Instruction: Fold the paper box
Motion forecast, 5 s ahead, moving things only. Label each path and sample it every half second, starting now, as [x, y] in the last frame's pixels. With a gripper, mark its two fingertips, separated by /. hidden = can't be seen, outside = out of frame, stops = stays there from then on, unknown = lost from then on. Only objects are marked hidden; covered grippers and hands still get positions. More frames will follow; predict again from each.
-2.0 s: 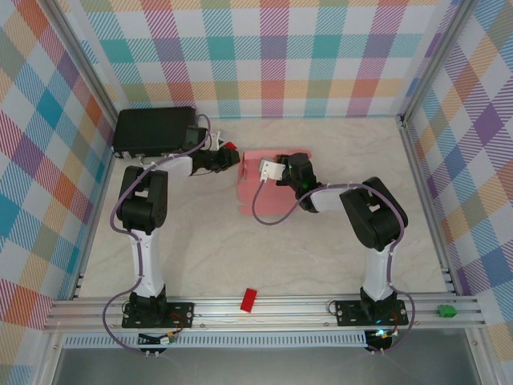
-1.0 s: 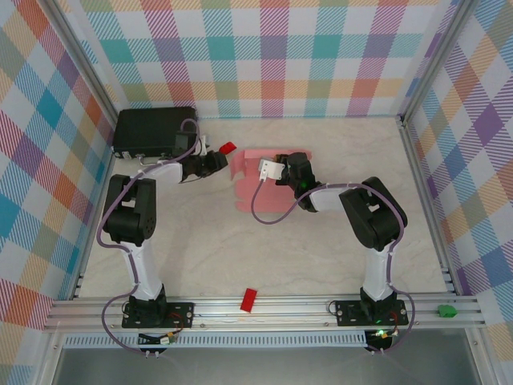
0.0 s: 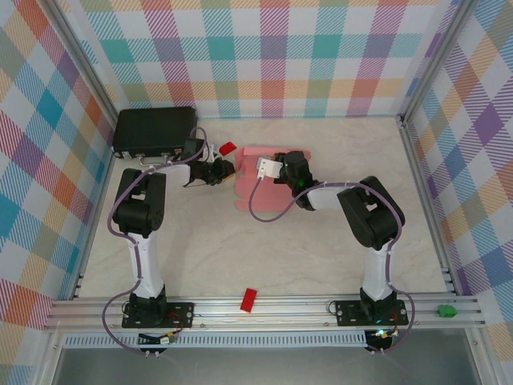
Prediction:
robot's left gripper: [233, 175]/[236, 172] [236, 168]/[239, 166] [238, 164]/[241, 161] [237, 164]/[240, 161] [226, 163]/[230, 161] [219, 166]/[222, 164] [217, 149]/[220, 147] [230, 158]/[233, 157] [238, 164]/[241, 163] [239, 169]/[241, 168] [239, 168]/[243, 166]

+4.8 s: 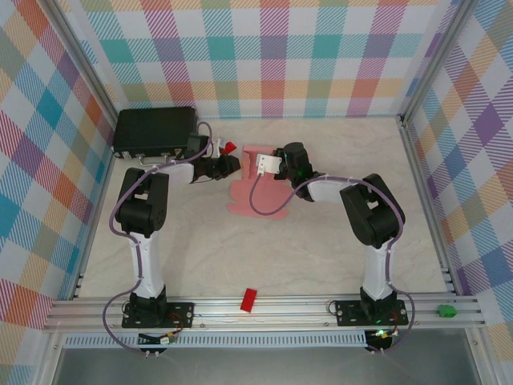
robot's left gripper: [239, 168]/[242, 167] [239, 168]/[243, 165] [241, 166]/[246, 164] [243, 164]/[246, 163] [242, 163]/[247, 162] [244, 162]/[250, 162] [243, 162]/[249, 162] [243, 163]/[248, 163] [245, 162]/[246, 162] [248, 164]/[249, 164] [247, 164]/[253, 165]

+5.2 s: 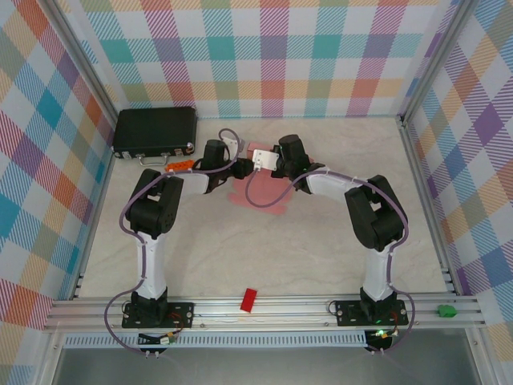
pink paper box: [265, 176] [268, 174] [269, 173] [268, 173] [268, 173] [268, 176] [263, 184] [260, 190] [257, 193] stops
robot's left gripper: [248, 163]/[254, 164] [248, 166]/[254, 167] [247, 171]/[256, 173] [247, 166]/[252, 167] [248, 165]/[249, 166] [245, 170]/[246, 170] [241, 173]/[243, 173] [237, 179]/[238, 180] stops
robot's right gripper: [270, 157]/[270, 156] [270, 156]/[270, 155] [270, 157]/[270, 156] [270, 157]/[270, 157] [270, 157]/[270, 156] [270, 167]/[274, 154] [277, 160]/[287, 145] [319, 164]/[333, 159] [304, 174]/[315, 170] [290, 183]/[300, 178] [283, 185]/[293, 180]

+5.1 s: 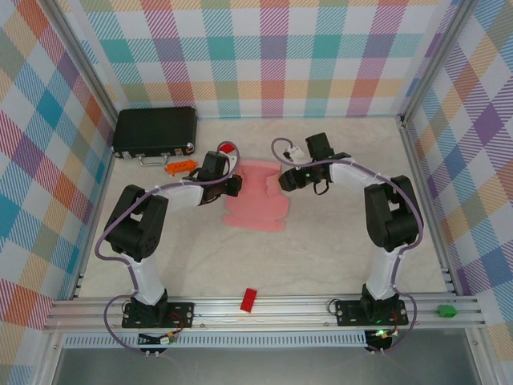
robot's right gripper: [280, 184]/[290, 179] [277, 187]/[285, 183] [277, 191]/[286, 186] [276, 193]/[285, 187] [273, 189]/[282, 183] [290, 183]/[301, 177] [297, 174]/[308, 170] [290, 182]/[301, 179] [280, 184]/[290, 180] [271, 179]/[282, 175] [273, 177]/[280, 174]

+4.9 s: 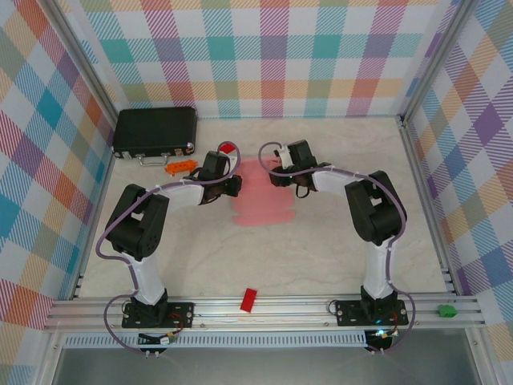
robot's right gripper: [272, 176]/[281, 173] [277, 174]/[280, 172] [279, 178]/[283, 177] [280, 179]/[283, 177] [280, 175]/[283, 174] [281, 171]/[284, 171] [282, 170]/[285, 169] [282, 170]/[287, 169] [280, 175]/[291, 172] [280, 176]/[295, 173] [282, 184]/[298, 180]

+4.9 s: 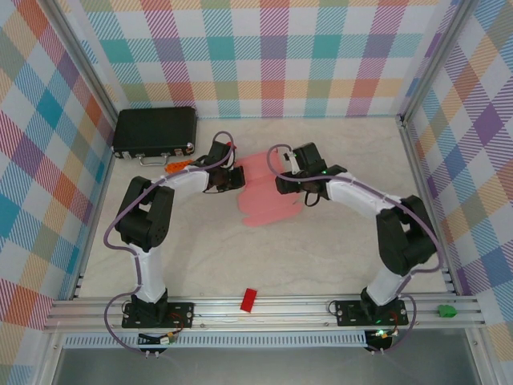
pink paper box: [266, 188] [269, 184] [271, 180] [272, 178] [274, 178] [276, 185] [275, 188] [274, 182] [274, 176] stops
robot's left gripper: [242, 183]/[242, 182] [243, 183]/[243, 183] [244, 183]/[245, 183] [245, 183]/[245, 183] [241, 186]/[248, 182] [231, 180]/[241, 176] [233, 173]/[243, 171] [236, 187]/[241, 186] [240, 190]/[246, 188] [238, 180]/[245, 177] [243, 183]/[248, 181]
robot's right gripper: [281, 183]/[297, 179] [292, 213]/[307, 215] [278, 209]/[288, 213] [281, 208]/[284, 209] [290, 201]/[291, 202] [299, 200]/[299, 200] [304, 203]/[304, 203] [303, 186]/[304, 186] [302, 179]/[303, 178] [301, 174]/[303, 173] [295, 166]/[304, 163]

